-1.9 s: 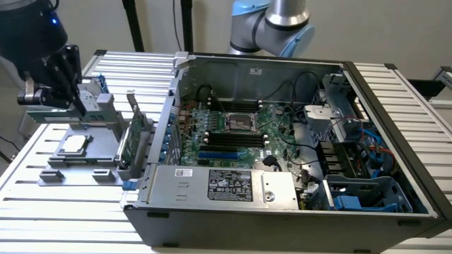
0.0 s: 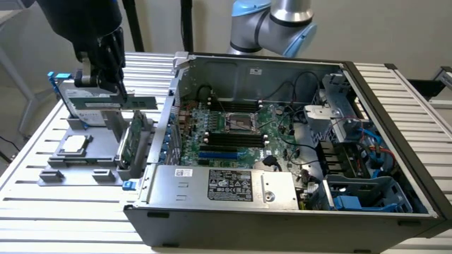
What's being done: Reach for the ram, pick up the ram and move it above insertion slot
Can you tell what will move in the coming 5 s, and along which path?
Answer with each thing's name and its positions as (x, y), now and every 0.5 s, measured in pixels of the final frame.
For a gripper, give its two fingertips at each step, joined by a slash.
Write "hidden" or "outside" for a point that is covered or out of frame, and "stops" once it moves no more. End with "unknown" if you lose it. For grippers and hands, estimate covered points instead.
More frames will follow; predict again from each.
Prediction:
green RAM stick: (113, 103) (126, 101) (139, 99) (152, 98) (163, 95) (175, 93) (186, 90) (198, 87) (206, 84) (214, 80) (222, 78)
gripper: (133, 99)/(133, 101) (146, 97)/(146, 98) (159, 95)/(159, 96) (173, 95)/(173, 96) (188, 94)/(188, 95) (200, 92)/(200, 93) (209, 88)/(209, 89) (217, 84)/(217, 85) (224, 81)/(224, 82) (230, 77)/(231, 78) (237, 75)/(237, 76)

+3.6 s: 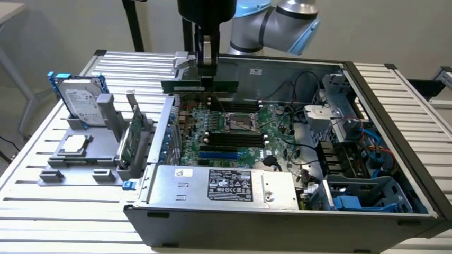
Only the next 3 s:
green RAM stick: (200, 87) (208, 83) (215, 80) (223, 78) (230, 78) (234, 79) (236, 80)
gripper: (218, 84)/(218, 85) (225, 80)/(225, 81) (232, 77)/(232, 78) (238, 75)/(239, 76) (246, 75)/(246, 76) (249, 77)/(249, 78) (250, 78)/(250, 79)

